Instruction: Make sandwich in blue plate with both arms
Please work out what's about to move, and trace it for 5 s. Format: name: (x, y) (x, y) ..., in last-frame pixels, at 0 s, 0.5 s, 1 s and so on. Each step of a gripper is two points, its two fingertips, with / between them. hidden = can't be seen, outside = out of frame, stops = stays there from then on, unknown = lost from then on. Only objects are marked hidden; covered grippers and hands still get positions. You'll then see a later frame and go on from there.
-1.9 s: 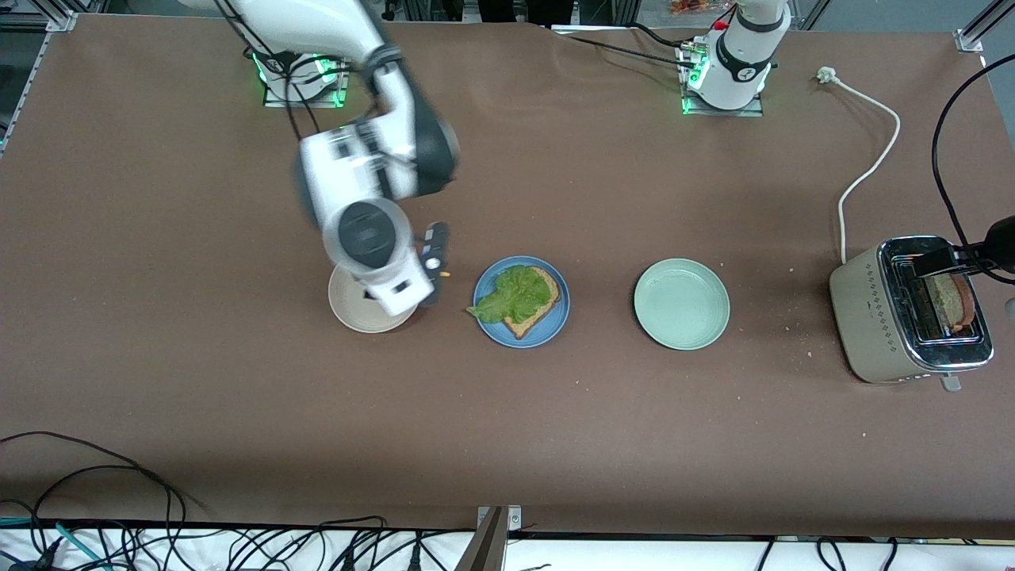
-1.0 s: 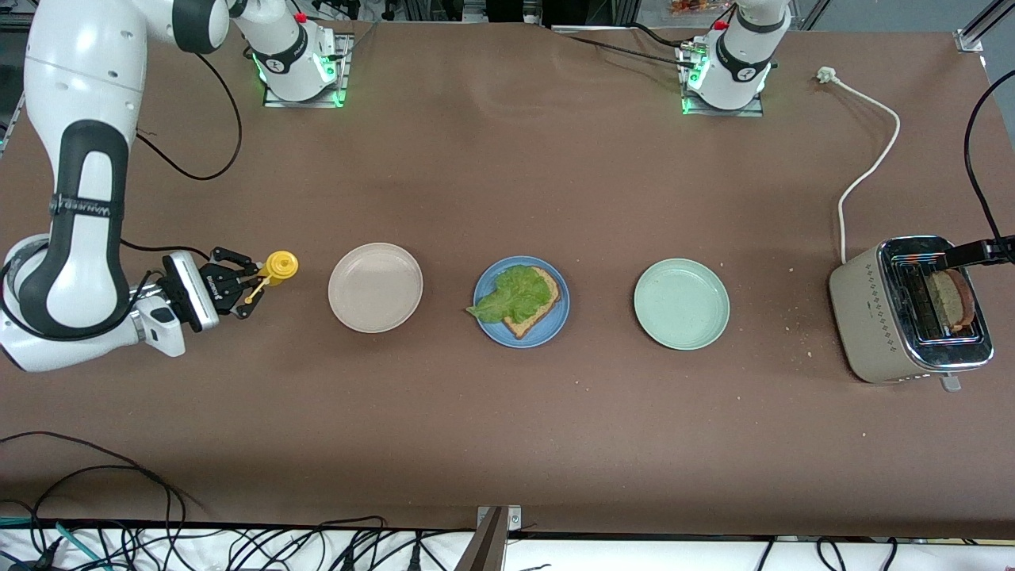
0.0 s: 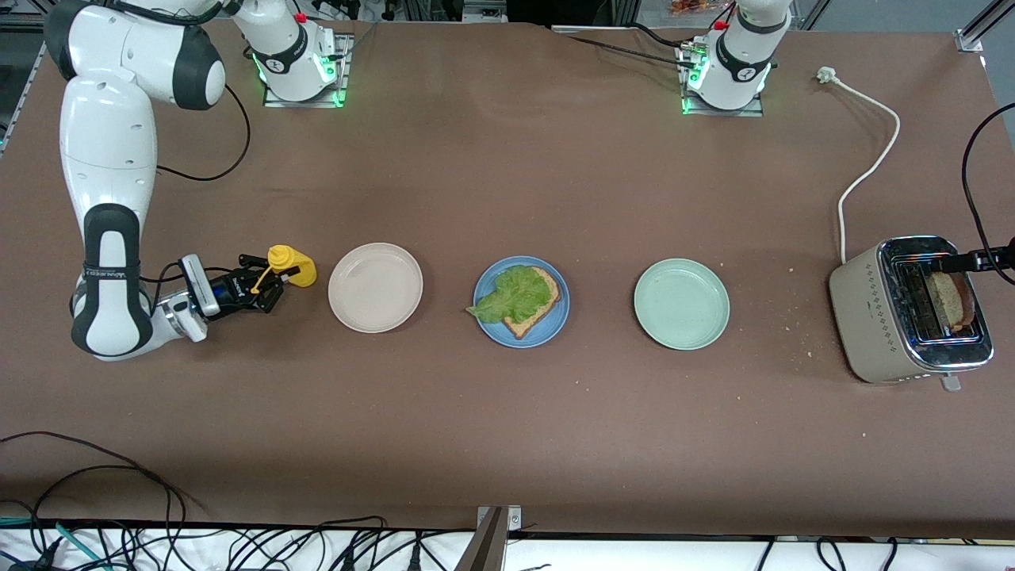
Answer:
slice of brown bread: (947, 300) (947, 300) (947, 300) (951, 300) (972, 300) (980, 287) (874, 284) (779, 284) (691, 286) (603, 289) (545, 287)
robot's left gripper: (935, 265)/(980, 259) (934, 270)/(975, 265) (939, 281)/(964, 278) (948, 282)/(955, 281) (996, 278)/(1001, 277) (1008, 252)/(1013, 251) (887, 256)/(891, 254) (786, 263)/(789, 261) (670, 277)/(673, 275) (583, 267)/(585, 265) (533, 254)/(536, 252)
robot's right gripper: (299, 267)/(298, 264) (303, 269)/(299, 261) (277, 289)/(264, 253) (229, 295)/(217, 252) (191, 289)/(178, 242) (140, 282)/(153, 238) (81, 244)/(126, 214) (88, 205)/(146, 199) (56, 174)/(117, 172) (64, 189)/(124, 190) (70, 190)/(130, 192)

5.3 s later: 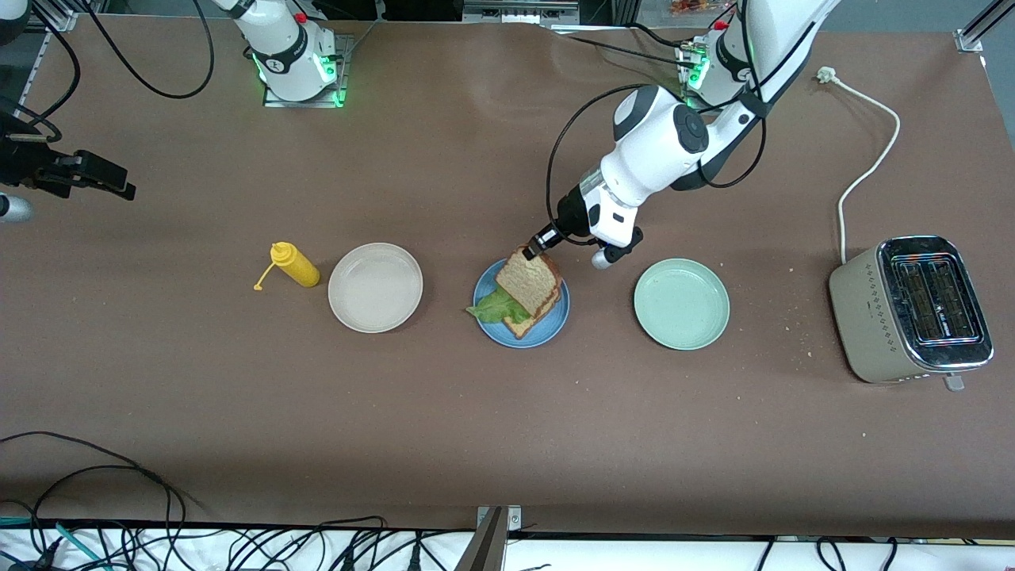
slice of brown bread: (528, 282) (522, 297) stops
robot's left gripper: (525, 254)/(528, 252) (519, 269)/(522, 268) (507, 273)/(510, 272) (511, 279)/(515, 276) (509, 279)/(523, 270) (513, 259)/(541, 241) (600, 249)/(637, 227) (720, 268)/(763, 244) (832, 256)/(885, 233) (841, 240)/(899, 228) (857, 246)/(911, 234)
robot's right gripper: (70, 192)/(130, 194) (32, 178)/(97, 180) (34, 178)/(99, 181) stops

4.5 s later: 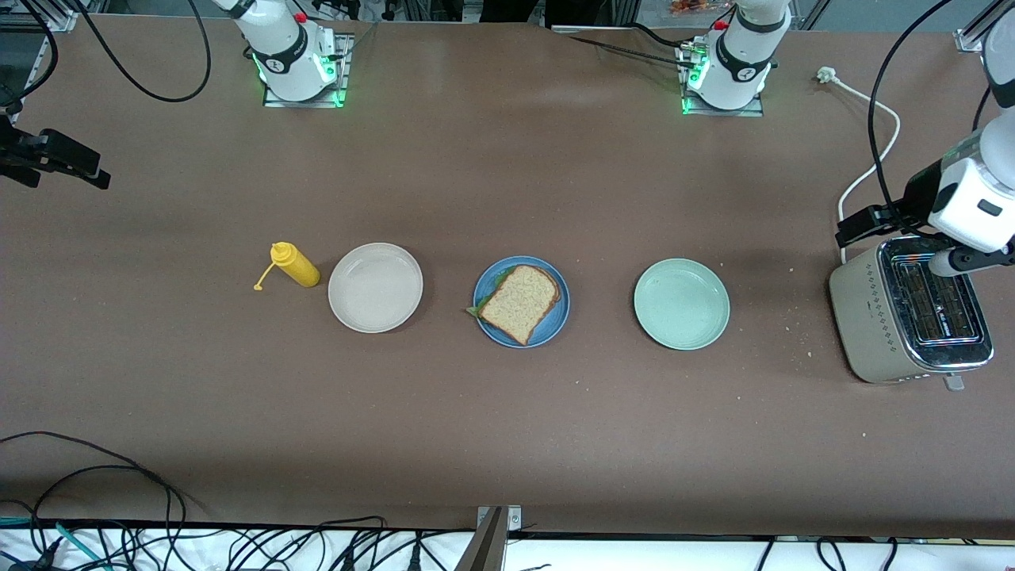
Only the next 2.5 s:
robot's left gripper: (841, 240)/(898, 228) (857, 246)/(911, 234) stops

